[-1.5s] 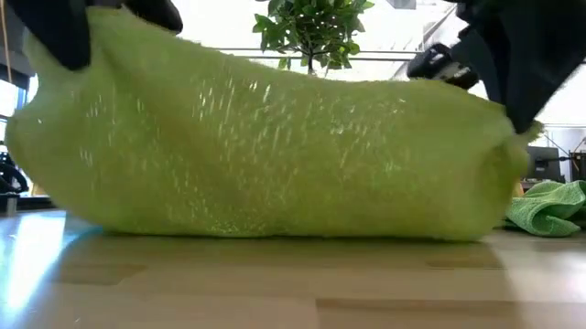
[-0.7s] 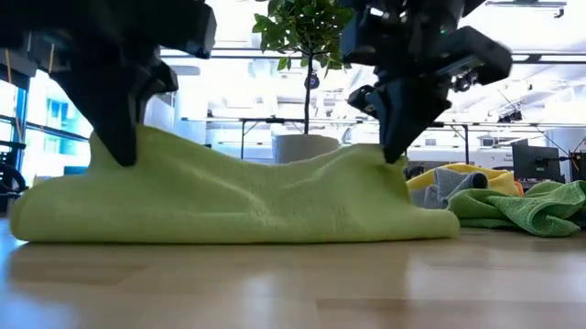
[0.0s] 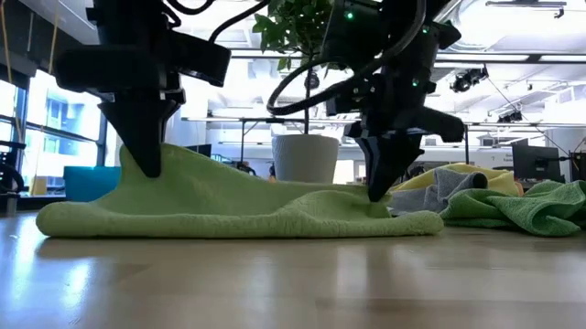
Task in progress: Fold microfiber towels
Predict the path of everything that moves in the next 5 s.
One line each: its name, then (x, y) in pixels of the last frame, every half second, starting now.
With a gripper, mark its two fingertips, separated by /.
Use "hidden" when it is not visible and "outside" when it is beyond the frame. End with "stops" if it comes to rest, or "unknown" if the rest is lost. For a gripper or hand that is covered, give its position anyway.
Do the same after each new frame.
light green microfiber towel: (229, 207) (230, 211) (232, 215) (233, 219) (233, 220) (233, 220) (228, 223) (228, 224) (230, 224) (232, 225) (248, 224)
robot's left gripper: (155, 177)/(155, 177) (161, 176)/(161, 176) (159, 177)/(159, 177) (140, 187)/(140, 194) (128, 161)/(125, 162) (136, 201)/(134, 205) (99, 226)/(95, 230) (118, 194)/(114, 192) (122, 198)/(118, 198) (104, 229)/(100, 232) (112, 229)/(110, 230)
robot's right gripper: (372, 201)/(372, 201) (373, 201)/(369, 199) (386, 189)/(380, 186) (365, 184)/(364, 183) (370, 188)/(372, 190) (372, 220)/(373, 221) (374, 226)/(376, 227) (375, 170)/(379, 174) (383, 190)/(404, 204) (378, 206)/(398, 222) (375, 223)/(394, 234)

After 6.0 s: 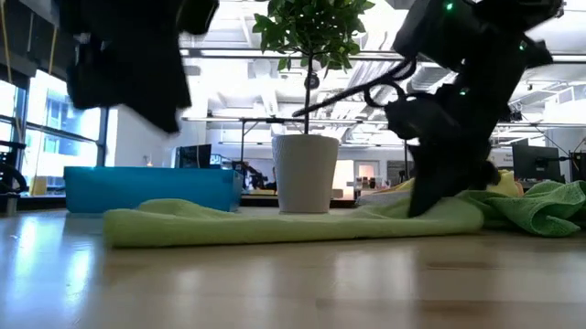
light green microfiber towel: (293, 223) (325, 205) (307, 197) (280, 194) (269, 209) (264, 219) (262, 220) (263, 219) (259, 209) (251, 192) (220, 126)
robot's left gripper: (181, 129)/(191, 109) (188, 0)/outside outside outside outside outside outside outside outside outside outside
robot's right gripper: (417, 220)/(417, 220) (402, 145)/(402, 145) (307, 143)/(307, 143) (238, 156)/(238, 156) (219, 164)/(227, 167) (179, 135)/(217, 150) (161, 205)/(204, 214) (200, 257)/(232, 250) (224, 258)/(226, 258) (195, 182)/(195, 183) (202, 65)/(202, 65)

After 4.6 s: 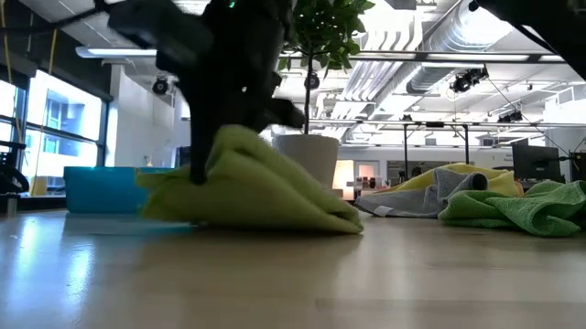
light green microfiber towel: (249, 189) (216, 117) (197, 76) (174, 62) (154, 53) (150, 53) (156, 60) (153, 90) (179, 93) (188, 114) (196, 135)
robot's left gripper: outside outside outside (178, 12)/outside (179, 13)/outside (165, 14)/(155, 9) (151, 13)/(150, 13) (159, 53)/(159, 53) (180, 67)/(180, 67) (205, 85)/(205, 85) (206, 115)/(206, 116)
robot's right gripper: (205, 175)/(205, 175) (204, 46)/(205, 46) (179, 8)/(179, 8) outside outside outside outside outside (377, 0)/(378, 6) (413, 63)/(418, 67) (409, 76)/(415, 80)

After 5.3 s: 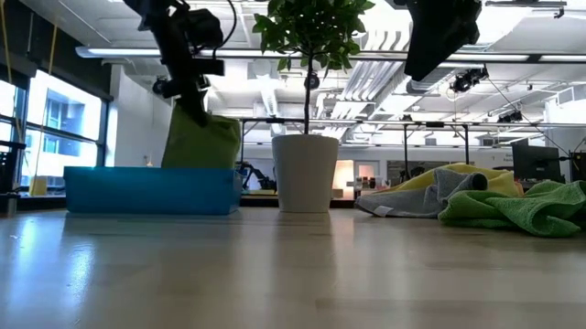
light green microfiber towel: (201, 148) (186, 169) (168, 186) (163, 190) hidden hidden hidden hidden hidden hidden hidden
darker green microfiber towel: (526, 208) (526, 208) (526, 208) (526, 208) (526, 208) (526, 208) (526, 208) (526, 208) (515, 202) (504, 196) (493, 189)
robot's left gripper: (204, 125)/(204, 125) (179, 159)/(179, 159) (168, 183)/(167, 183) (159, 188)/(155, 188) (188, 148)/(187, 150) (206, 119)/(204, 112) (195, 104)/(188, 98) (190, 99)/(184, 93) (193, 100)/(188, 94) (193, 100)/(188, 94) (196, 98)/(192, 92)
robot's right gripper: (408, 75)/(414, 80) (407, 75)/(414, 80) (407, 75)/(413, 80) (408, 75)/(414, 80) (416, 75)/(422, 82) (496, 115)/(511, 121) (558, 165)/(540, 168) (547, 181)/(526, 179) (541, 227)/(521, 216) (509, 219)/(509, 219) (405, 130)/(405, 130)

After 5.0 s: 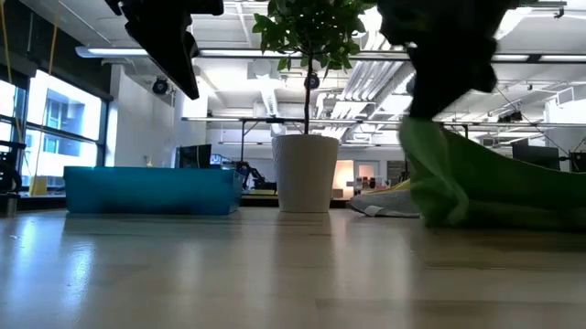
darker green microfiber towel: (493, 189) (447, 188) (401, 186) (391, 187) (390, 190) (381, 185) (339, 178) (324, 179) stops
robot's left gripper: (196, 98)/(192, 92) (259, 50)/(261, 41) (292, 58)/(298, 52) (302, 79)/(311, 80) (289, 96)/(293, 99) (286, 83)/(293, 85) (280, 70)/(290, 74) (255, 62)/(265, 73) (267, 97)/(274, 100) (285, 80)/(294, 84) (289, 78)/(299, 82)
robot's right gripper: (405, 130)/(405, 130) (330, 99)/(330, 99) (307, 88)/(307, 88) (308, 90)/(308, 90) (320, 100)/(320, 100) (295, 83)/(295, 83) (277, 69)/(277, 69) (272, 64)/(272, 64) (307, 101)/(307, 101) (295, 96)/(295, 96) (289, 88)/(289, 88)

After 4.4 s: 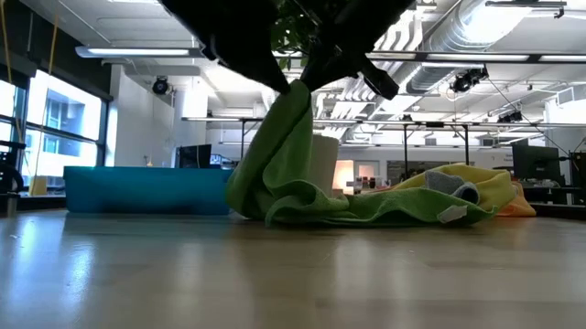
darker green microfiber towel: (324, 182) (324, 181) (324, 183) (324, 183) (324, 183) (324, 183) (322, 183) (307, 180) (282, 178) (266, 181) (266, 181)
robot's left gripper: (280, 87)/(289, 91) (292, 76)/(302, 79) (275, 88)/(284, 93) (278, 93)/(287, 96) (275, 84)/(286, 88) (279, 87)/(285, 88) (277, 96)/(277, 96) (256, 74)/(256, 74) (210, 61)/(210, 61) (209, 71)/(209, 71) (208, 71)/(208, 71)
robot's right gripper: (296, 95)/(296, 95) (288, 88)/(288, 88) (293, 90)/(293, 90) (294, 91)/(294, 91) (293, 90)/(293, 90) (289, 85)/(289, 86) (289, 85)/(289, 85) (285, 80)/(294, 91) (281, 123)/(289, 128) (252, 142)/(266, 149) (232, 162)/(247, 165)

